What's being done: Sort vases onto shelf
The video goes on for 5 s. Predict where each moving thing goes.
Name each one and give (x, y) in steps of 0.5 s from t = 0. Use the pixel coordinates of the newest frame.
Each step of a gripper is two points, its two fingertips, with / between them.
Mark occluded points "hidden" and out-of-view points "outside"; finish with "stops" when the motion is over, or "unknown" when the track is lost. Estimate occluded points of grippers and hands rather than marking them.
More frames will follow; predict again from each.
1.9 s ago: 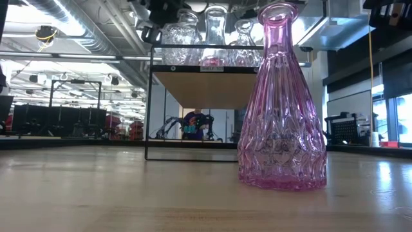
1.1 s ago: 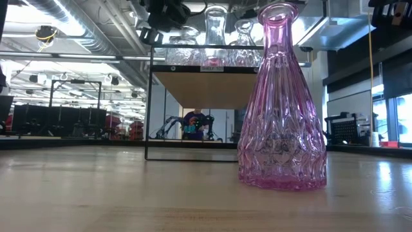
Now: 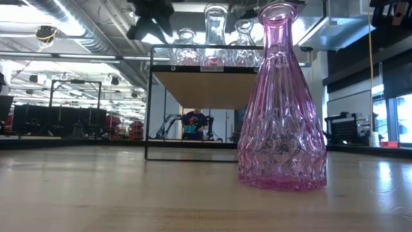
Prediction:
clear square textured glass vase: (185, 52) (185, 51) (185, 51) (185, 50) (184, 47) (183, 45) (182, 43) stops
left gripper: (143, 43)/(171, 37) (152, 46)/(174, 38) (160, 50)/(176, 39) (165, 48)/(183, 37) (168, 43)/(186, 34) (170, 39)/(189, 31) (172, 35)/(191, 28) (171, 34)/(192, 26) (170, 32)/(193, 24) (159, 33)/(186, 18) outside

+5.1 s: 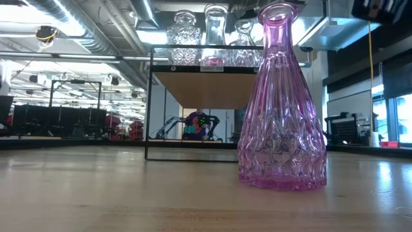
pink ribbed glass vase: (281, 103) (281, 103) (215, 101) (149, 100) (100, 99) (121, 99) (145, 101) (157, 102) (107, 84) (111, 72) (133, 62)
left gripper: outside outside outside outside (27, 60)/(13, 73) (94, 47)/(76, 65) (159, 44)/(138, 61) (183, 42)/(173, 59) (134, 14)/(117, 28) (133, 13)/(116, 24) (148, 19)/(134, 28)
right gripper: outside (364, 124)/(409, 106) (289, 117)/(355, 110) (213, 110)/(302, 115) (168, 103)/(268, 113) (245, 96)/(315, 89) (312, 92)/(347, 77) (330, 100)/(341, 95) (332, 106)/(339, 104) (325, 85)/(332, 82) (317, 56)/(325, 54)

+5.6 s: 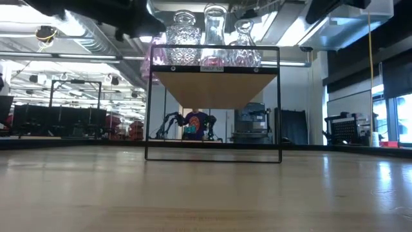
pink ribbed glass vase: (160, 50) (165, 51) (171, 51) (180, 49) (184, 49) stops
left gripper: (166, 27)/(156, 33) (169, 27)/(159, 35) (173, 28)/(163, 36) (180, 29)/(170, 37) (185, 30)/(176, 37) (187, 31)/(178, 37) (187, 31)/(178, 37) (187, 31)/(178, 37) (189, 26)/(175, 37) (194, 12)/(171, 30) (153, 7)/(137, 15)
right gripper: (308, 22)/(315, 19) (302, 27)/(309, 24) (297, 30)/(303, 28) (297, 31)/(304, 29) (298, 32)/(305, 29) (299, 33)/(306, 30) (299, 33)/(306, 30) (299, 33)/(306, 30) (299, 33)/(306, 30) (299, 33)/(306, 30) outside

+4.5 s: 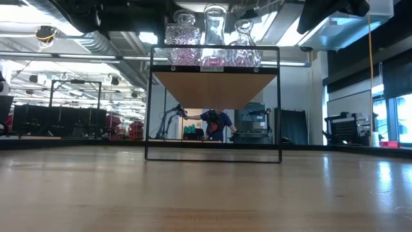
left gripper: (194, 12)/(171, 30) (153, 7)/(137, 15) (124, 0)/(100, 10) (122, 14)/(124, 27) (124, 58)/(118, 72) (108, 97)/(101, 103) (96, 120)/(88, 121) (104, 117)/(97, 123) (107, 117)/(101, 123) stops
right gripper: (299, 33)/(306, 30) outside outside (339, 2)/(348, 15) (301, 48)/(310, 50) (309, 89)/(318, 92) (314, 113)/(323, 117) stops

